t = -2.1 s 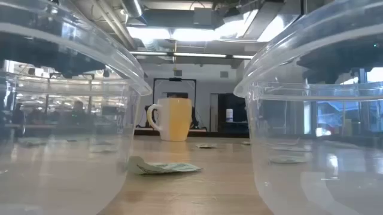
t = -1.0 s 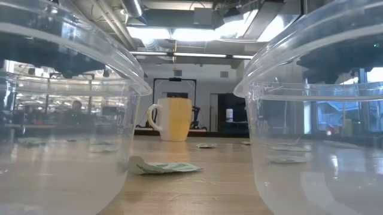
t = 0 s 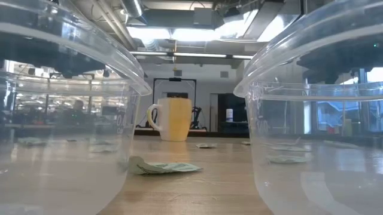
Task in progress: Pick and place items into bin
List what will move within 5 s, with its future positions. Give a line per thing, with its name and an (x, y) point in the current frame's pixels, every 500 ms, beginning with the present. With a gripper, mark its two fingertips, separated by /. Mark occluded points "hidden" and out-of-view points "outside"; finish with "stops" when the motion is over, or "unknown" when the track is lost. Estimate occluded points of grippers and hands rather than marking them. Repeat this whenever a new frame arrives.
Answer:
left gripper: (71, 77)/(65, 76) (71, 77)/(65, 76) (71, 77)/(65, 76) (71, 77)/(65, 76) (71, 77)/(65, 76) (71, 77)/(65, 76) (72, 77)/(66, 76) (77, 71)/(39, 61) (87, 70)/(47, 58) (98, 68)/(55, 55) (108, 67)/(63, 51)

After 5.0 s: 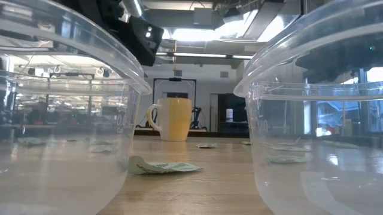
green tea packet: (162, 167) (162, 167) (162, 167) (161, 167) (159, 167) (157, 165) (156, 162) (155, 159) (154, 145) (153, 131) hidden
left gripper: (108, 67)/(63, 51) (132, 102)/(82, 95) (144, 117)/(100, 123) (151, 129)/(105, 135) (158, 150)/(109, 154) (157, 159)/(116, 162) (152, 160)/(125, 161) (146, 162)/(134, 161) (142, 149)/(135, 147) (139, 135)/(133, 134) outside

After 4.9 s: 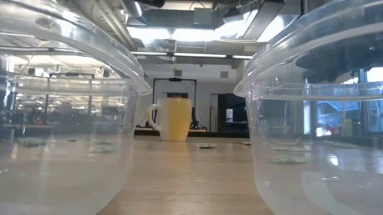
green tea packet: hidden (89, 8) (63, 55) (50, 135) (39, 198) stops
left gripper: outside (81, 7)/(69, 6) (63, 53)/(48, 51) outside outside outside outside (107, 65)/(98, 64) (108, 69)/(101, 68) (108, 72)/(102, 72) (109, 76)/(104, 76)

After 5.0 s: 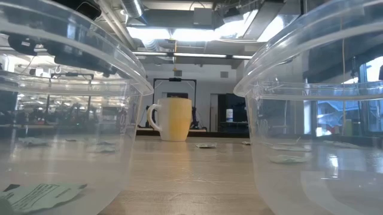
green tea packet: hidden hidden (329, 5) (311, 7) (344, 59) (355, 75) (365, 106) (371, 125) stops
right gripper: outside outside outside (317, 5)/(327, 5) (340, 51)/(351, 51) (342, 73)/(355, 72) (327, 77)/(362, 71) (310, 87)/(355, 80) (291, 108)/(326, 104) (277, 128)/(302, 126) (279, 141)/(299, 139)

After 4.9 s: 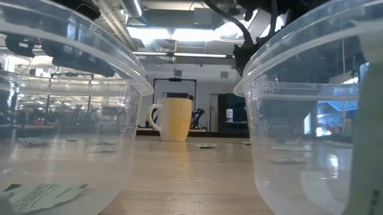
green tea packet: (288, 159) (288, 159) (288, 159) (288, 159) (288, 158) (255, 92) hidden (346, 76) (350, 130) (352, 149) (352, 149)
left gripper: (111, 76)/(105, 76) (111, 76)/(105, 76) (111, 76)/(105, 76) (111, 76)/(105, 76) (111, 76)/(105, 76) (111, 76)/(105, 76) (111, 76)/(105, 76) (111, 76)/(105, 76) (111, 76)/(105, 76) (108, 82)/(86, 81) (106, 107)/(73, 104)
right gripper: (278, 141)/(299, 139) (281, 143)/(297, 139) (283, 145)/(296, 140) (284, 154)/(292, 152) (285, 156)/(291, 155) (261, 82)/(268, 82) outside (341, 63)/(353, 63) (324, 76)/(362, 69) (314, 78)/(358, 70) outside

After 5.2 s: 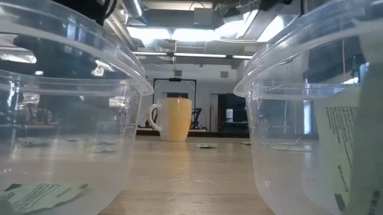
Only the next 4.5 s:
green tea packet: (104, 149) (104, 149) (104, 149) (104, 131) (95, 59) (93, 18) (43, 53) (47, 174) stops
left gripper: (105, 124)/(72, 121) (112, 143)/(87, 140) (110, 148)/(97, 146) (103, 129)/(96, 129) (93, 58)/(85, 56) (84, 17)/(73, 14) (47, 64)/(36, 63) (60, 78)/(26, 75) outside outside
right gripper: outside outside outside (252, 46)/(279, 47) (284, 68)/(317, 74) (287, 73)/(316, 81) (287, 73)/(316, 81) (290, 76)/(319, 82) (307, 96)/(336, 98) (326, 119)/(356, 119)

